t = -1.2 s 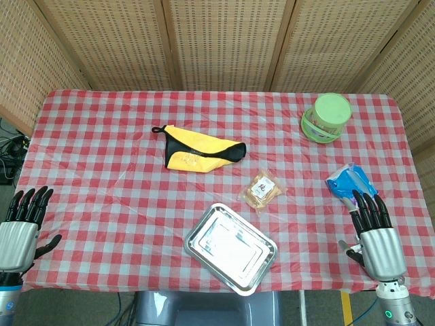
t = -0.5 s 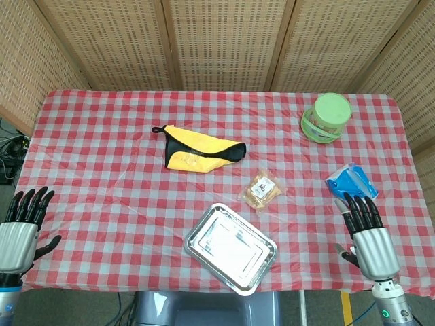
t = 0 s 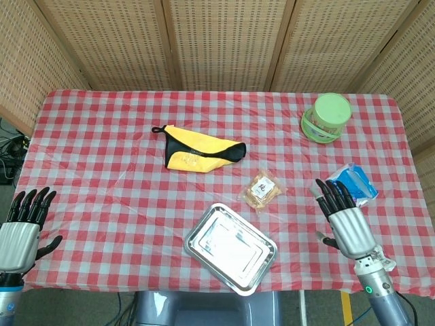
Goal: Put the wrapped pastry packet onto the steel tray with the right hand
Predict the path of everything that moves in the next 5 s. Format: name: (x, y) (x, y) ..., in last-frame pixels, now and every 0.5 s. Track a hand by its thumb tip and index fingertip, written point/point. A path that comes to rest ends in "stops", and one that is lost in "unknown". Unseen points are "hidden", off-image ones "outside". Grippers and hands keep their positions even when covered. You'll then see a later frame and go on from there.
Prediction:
wrapped pastry packet: (262, 190) (262, 190) (262, 190) (262, 190) (262, 194) (261, 199) (252, 208) (237, 226) (231, 241) stops
right robot hand: (317, 233)/(311, 187) (292, 218)/(275, 174) (283, 210)/(263, 169) (276, 209)/(258, 172) (273, 210)/(256, 177) (269, 212)/(253, 181) (260, 219)/(244, 189) (248, 237)/(228, 207) (244, 252)/(216, 217) (249, 233)/(231, 197) (278, 226)/(269, 187)

